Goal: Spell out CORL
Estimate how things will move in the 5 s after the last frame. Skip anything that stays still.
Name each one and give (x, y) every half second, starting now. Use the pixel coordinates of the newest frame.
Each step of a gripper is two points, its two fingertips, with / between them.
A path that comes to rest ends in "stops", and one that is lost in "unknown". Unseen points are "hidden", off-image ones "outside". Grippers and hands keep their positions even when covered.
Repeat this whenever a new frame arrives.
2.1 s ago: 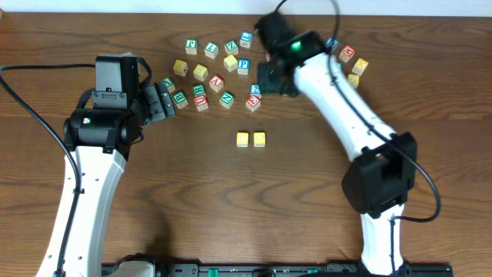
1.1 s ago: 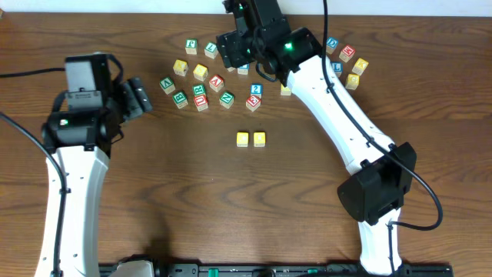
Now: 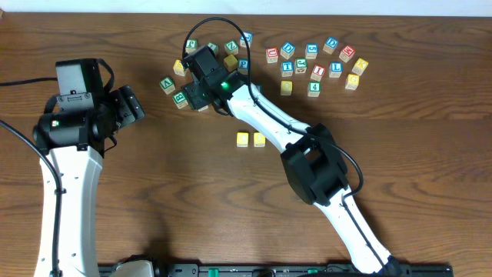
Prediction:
green R letter block: hidden hidden hidden hidden hidden hidden (298, 109) (294, 129) (291, 143) stops
robot's right gripper: (188, 94)/(206, 85) (191, 92)/(206, 86) (193, 89)/(204, 85) (195, 88)/(202, 85) (201, 89)/(208, 87) (211, 80)/(218, 78) (289, 92)/(296, 92) (289, 124)/(296, 124) (289, 138)/(296, 140) (283, 132)/(295, 136) (276, 128)/(301, 121)

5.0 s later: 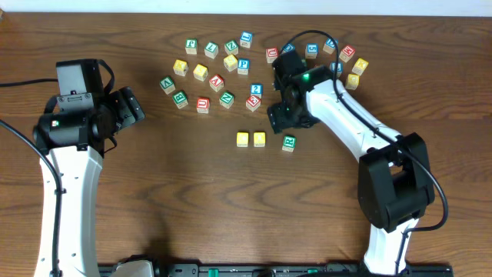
green R letter block: (288, 143) hidden hidden hidden hidden hidden hidden hidden (284, 140) (279, 140) (277, 139)
robot's right gripper: (276, 128)/(301, 121) (280, 152)/(296, 136) (279, 149)/(293, 134) (285, 149)/(296, 137) (285, 150)/(296, 137) (286, 150)/(296, 139) (288, 139)/(296, 137) (287, 143)/(294, 143) (279, 140)/(286, 141) (272, 139)/(280, 140) (270, 139)/(283, 140)

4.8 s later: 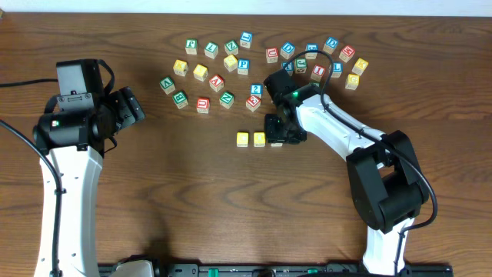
robot's right gripper: (270, 139)/(282, 140) (271, 138)/(282, 138) (274, 127)/(289, 127) (274, 106)/(292, 105) (289, 86)/(313, 87) (323, 50)/(350, 52) (339, 43)/(367, 45) (338, 51)/(363, 53) (334, 57)/(354, 59) (334, 56)/(351, 57) (332, 63)/(346, 64)

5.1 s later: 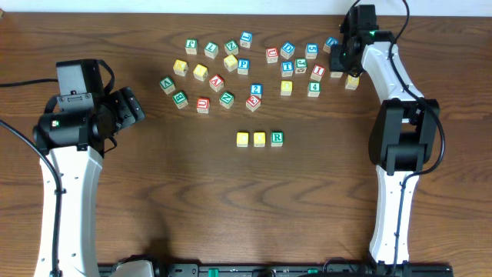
blue L letter block: (336, 70) (339, 71) (354, 58) (325, 90) (304, 119) (294, 136) stops
robot's right gripper: (333, 63)/(345, 64) (336, 64)/(342, 65) (352, 43)/(359, 44) (319, 86)/(326, 86) (296, 115)/(303, 115) (289, 130)/(296, 130) (289, 130)/(297, 131) (288, 131)/(300, 132) (289, 132)/(298, 132) (289, 132)/(297, 132) (285, 133)/(300, 132)

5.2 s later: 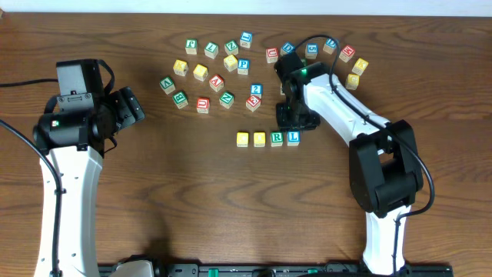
robot's left gripper: (92, 121)/(130, 105) (92, 121)/(130, 105) (92, 121)/(130, 105) (93, 125)/(130, 109) (135, 113)/(156, 106) (173, 118)/(190, 114) (177, 116)/(193, 111) (181, 120)/(195, 116) (203, 129)/(211, 127) (205, 132)/(213, 130) (206, 136)/(213, 134)
robot's right gripper: (284, 129)/(299, 128) (285, 112)/(300, 111) (298, 88)/(313, 86) (361, 72)/(381, 74) (341, 105)/(358, 108) (330, 117)/(348, 120) (323, 124)/(341, 127) (317, 127)/(335, 130) (316, 134)/(330, 136) (311, 134)/(326, 136) (312, 139)/(326, 141)

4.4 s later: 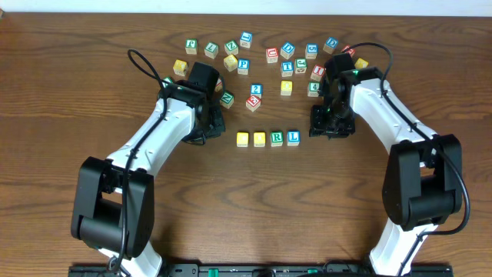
robot's left gripper: (205, 132)/(213, 131) (205, 135)/(213, 133) (211, 136)/(219, 134) (217, 135)/(224, 134) (218, 133)/(226, 132) (218, 137)/(225, 135) (228, 136)/(235, 135) (230, 136)/(235, 135) (226, 136)/(232, 135) stops
robot's right gripper: (311, 134)/(326, 136) (312, 139)/(326, 141) (303, 138)/(317, 140) (302, 137)/(316, 138) (304, 134)/(317, 136) (304, 136)/(317, 138) stops

